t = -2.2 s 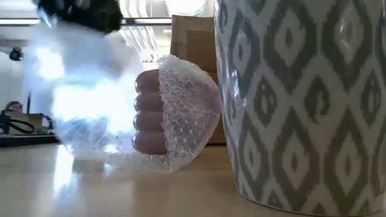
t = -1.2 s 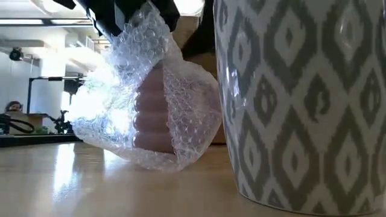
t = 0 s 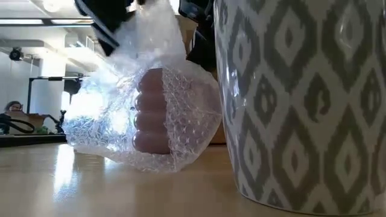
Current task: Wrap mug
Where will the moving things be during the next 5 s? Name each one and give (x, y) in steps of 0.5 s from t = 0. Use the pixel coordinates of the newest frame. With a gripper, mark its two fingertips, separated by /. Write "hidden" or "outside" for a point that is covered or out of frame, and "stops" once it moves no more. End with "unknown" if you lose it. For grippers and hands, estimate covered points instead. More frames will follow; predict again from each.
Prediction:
pink ribbed mug: (175, 111) (176, 113) (175, 113) (173, 112) (174, 112) (176, 113) (175, 113) (172, 113) (167, 112) stops
clear bubble wrap: (146, 101) (156, 108) (156, 110) (157, 113) (160, 113) (164, 112) (161, 112) (156, 112) (147, 112) (150, 112) (147, 113)
left gripper: (140, 37)/(111, 57) (142, 70)/(128, 76) (136, 79)/(123, 84) (140, 72)/(122, 79) (144, 75)/(127, 82) (148, 78)/(133, 86) (147, 80)/(132, 87) (146, 75)/(130, 83) (141, 71)/(126, 74) (152, 64)/(133, 69) (150, 71)/(130, 74)
right gripper: (188, 64)/(204, 74) (183, 61)/(202, 69) (172, 50)/(196, 55) (178, 65)/(196, 72) (179, 66)/(196, 72) (180, 66)/(197, 73) (189, 64)/(207, 60) (181, 58)/(194, 61) (183, 63)/(197, 70) (183, 63)/(198, 71) (171, 53)/(200, 48)

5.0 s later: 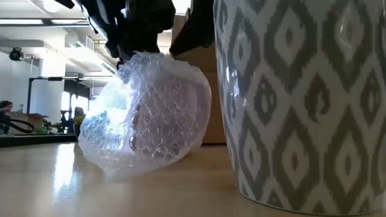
pink ribbed mug: (168, 112) (165, 112) (156, 112) (157, 112) (158, 112) (159, 111) (159, 111) (168, 112) stops
clear bubble wrap: (147, 113) (143, 113) (131, 113) (132, 112) (137, 113) (140, 114) (138, 115) (150, 113) stops
left gripper: (150, 71)/(130, 74) (149, 70)/(129, 72) (145, 59)/(121, 65) (150, 45)/(113, 61) (151, 63)/(115, 76) (156, 67)/(118, 77) (159, 62)/(118, 63) (154, 74)/(123, 80) (155, 74)/(124, 80) (157, 73)/(124, 79) (161, 68)/(127, 74)
right gripper: (171, 53)/(200, 48) (181, 62)/(195, 68) (176, 64)/(191, 72) (176, 63)/(192, 72) (173, 64)/(191, 71) (170, 64)/(188, 70) (171, 59)/(192, 65) (195, 46)/(217, 43) (200, 71)/(211, 79) (182, 65)/(201, 74) (183, 65)/(203, 76)

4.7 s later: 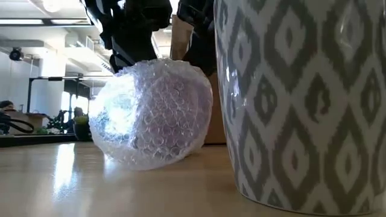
clear bubble wrap: (151, 113) (151, 113) (149, 113) (148, 112) (146, 112) (143, 113) (141, 113) (158, 111) (160, 111) (147, 110) (149, 112)
left gripper: (157, 72)/(124, 79) (164, 65)/(128, 70) (160, 70)/(128, 73) (158, 71)/(128, 74) (159, 69)/(128, 74) (160, 67)/(128, 73) (162, 64)/(128, 72) (165, 68)/(129, 75) (162, 70)/(127, 74) (139, 61)/(110, 64) (127, 76)/(101, 73)
right gripper: (183, 66)/(203, 77) (183, 64)/(203, 76) (202, 73)/(217, 79) (201, 69)/(213, 75) (193, 64)/(205, 73) (188, 63)/(203, 73) (183, 63)/(200, 74) (175, 63)/(197, 68) (175, 63)/(197, 68) (184, 63)/(201, 72) (184, 62)/(201, 73)

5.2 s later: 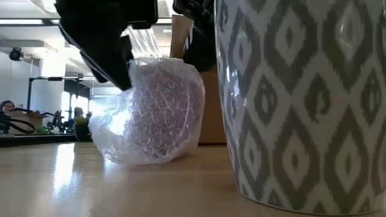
clear bubble wrap: (151, 113) (160, 107) (163, 106) (166, 105) (166, 105) (165, 105) (164, 107) (166, 113) (157, 114) (151, 114) (145, 113)
left gripper: (128, 90)/(103, 83) (157, 69)/(118, 66) (163, 64)/(121, 64) (168, 60)/(125, 62) (171, 59)/(126, 63) (170, 61)/(126, 64) (169, 64)/(125, 67) (162, 71)/(121, 73) (152, 71)/(115, 73) (156, 69)/(117, 70) (160, 67)/(118, 68)
right gripper: (183, 62)/(201, 73) (188, 61)/(204, 75) (188, 60)/(206, 73) (188, 59)/(207, 71) (188, 59)/(207, 71) (187, 59)/(206, 71) (182, 58)/(203, 66) (167, 54)/(196, 51) (170, 63)/(192, 66) (167, 61)/(193, 59) (164, 58)/(195, 53)

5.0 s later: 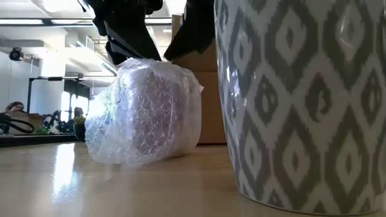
clear bubble wrap: (145, 113) (145, 113) (146, 114) (146, 114) (144, 114) (142, 114) (141, 113) (141, 114) (138, 114) (134, 113) (134, 113)
left gripper: (160, 67)/(118, 68) (152, 64)/(113, 60) (155, 59)/(110, 56) (153, 67)/(111, 62) (150, 66)/(109, 62) (146, 66)/(108, 63) (147, 66)/(109, 63) (145, 66)/(107, 63) (146, 66)/(109, 65) (149, 66)/(112, 67) (153, 65)/(115, 66)
right gripper: (164, 58)/(195, 53) (161, 62)/(187, 66) (167, 63)/(191, 72) (167, 63)/(189, 71) (169, 64)/(188, 70) (172, 64)/(188, 70) (172, 62)/(188, 66) (171, 62)/(188, 66) (170, 62)/(189, 67) (170, 61)/(191, 68) (170, 62)/(193, 72)

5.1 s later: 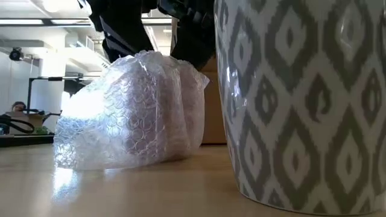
pink ribbed mug: (160, 110) (162, 109) (163, 108) (165, 109) (167, 111) (166, 111) (166, 111) (169, 112) stops
clear bubble wrap: (134, 113) (136, 111) (138, 109) (143, 111) (148, 113) (147, 113) (147, 113) (151, 113) (151, 113) (147, 115) (154, 108)
left gripper: (154, 65)/(115, 66) (152, 65)/(114, 69) (151, 66)/(112, 71) (153, 69)/(115, 76) (154, 71)/(118, 80) (151, 70)/(115, 78) (151, 71)/(116, 78) (157, 72)/(120, 78) (157, 72)/(120, 78) (159, 72)/(120, 75) (164, 51)/(119, 61)
right gripper: (170, 62)/(193, 72) (173, 62)/(196, 74) (175, 63)/(198, 75) (173, 58)/(198, 64) (172, 57)/(196, 57) (176, 64)/(194, 69) (177, 64)/(194, 69) (173, 58)/(197, 50) (182, 49)/(201, 46) (188, 92)/(184, 68) (180, 93)/(185, 69)

